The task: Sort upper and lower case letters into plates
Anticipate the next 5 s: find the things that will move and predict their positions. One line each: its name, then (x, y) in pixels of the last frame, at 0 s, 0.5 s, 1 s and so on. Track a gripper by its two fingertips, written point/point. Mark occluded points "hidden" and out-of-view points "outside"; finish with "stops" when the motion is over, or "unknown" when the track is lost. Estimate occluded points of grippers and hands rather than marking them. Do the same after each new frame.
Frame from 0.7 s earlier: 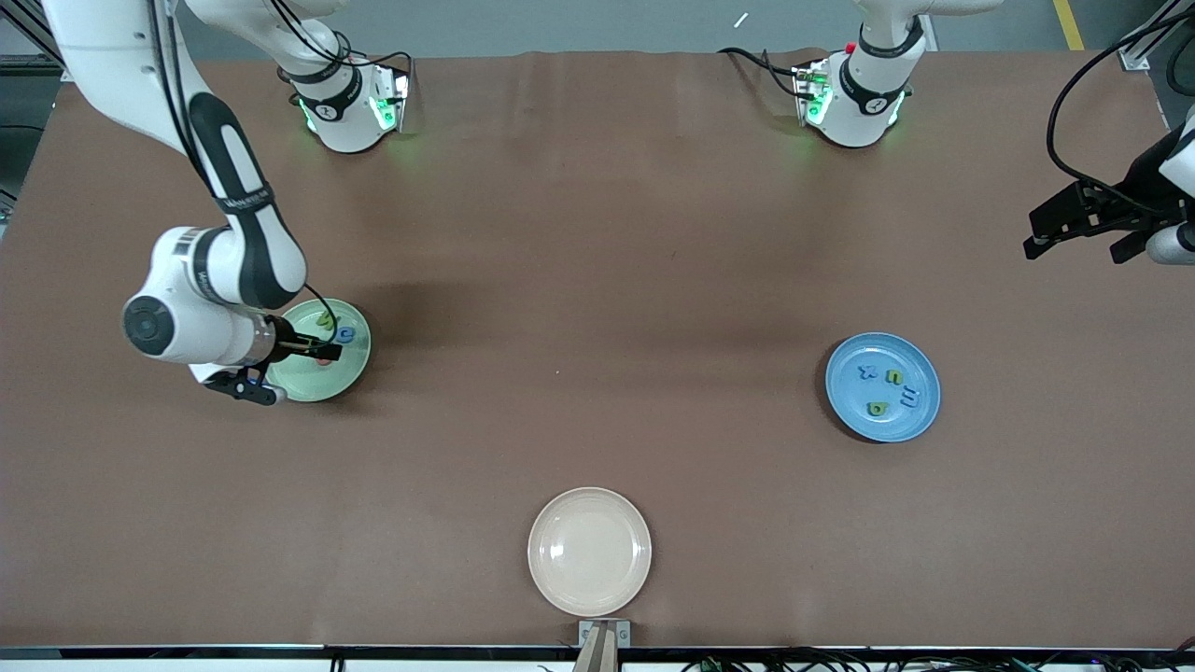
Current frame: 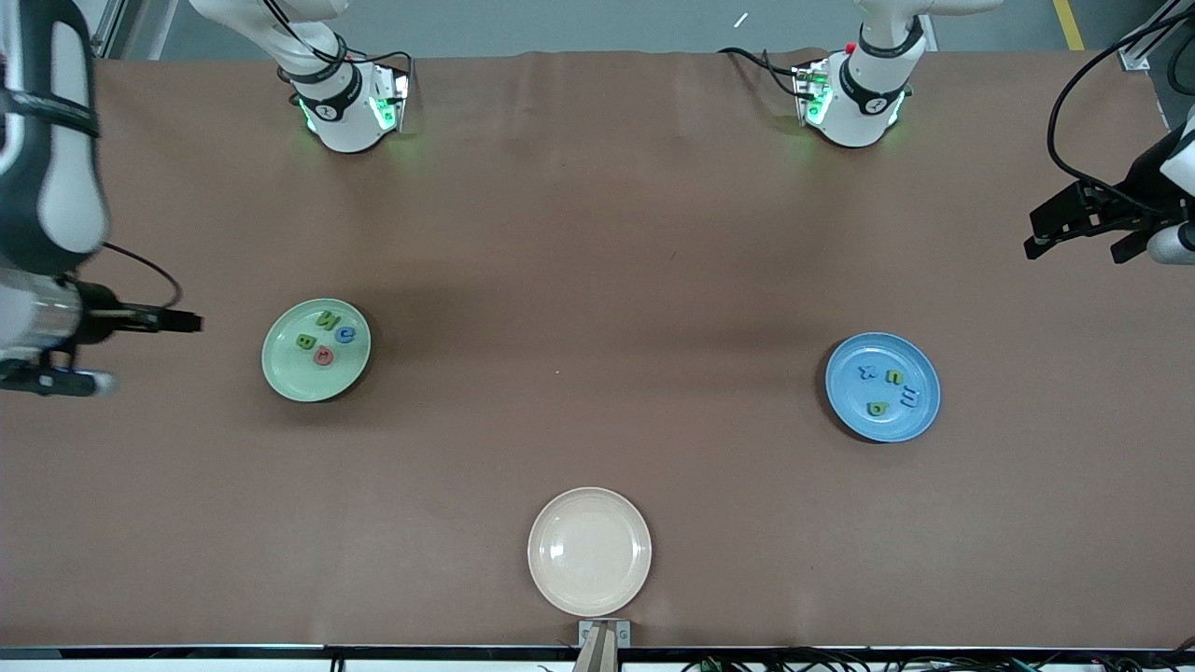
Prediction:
robot's right gripper: (145, 320)/(202, 324) (66, 289)/(134, 295) (52, 286)/(123, 289) (31, 291)/(106, 294) (45, 281)/(118, 283) (47, 238)/(118, 239) (39, 211)/(111, 212) (27, 193)/(100, 194) (24, 195)/(99, 195) (11, 194)/(88, 195) (40, 195)/(113, 198)

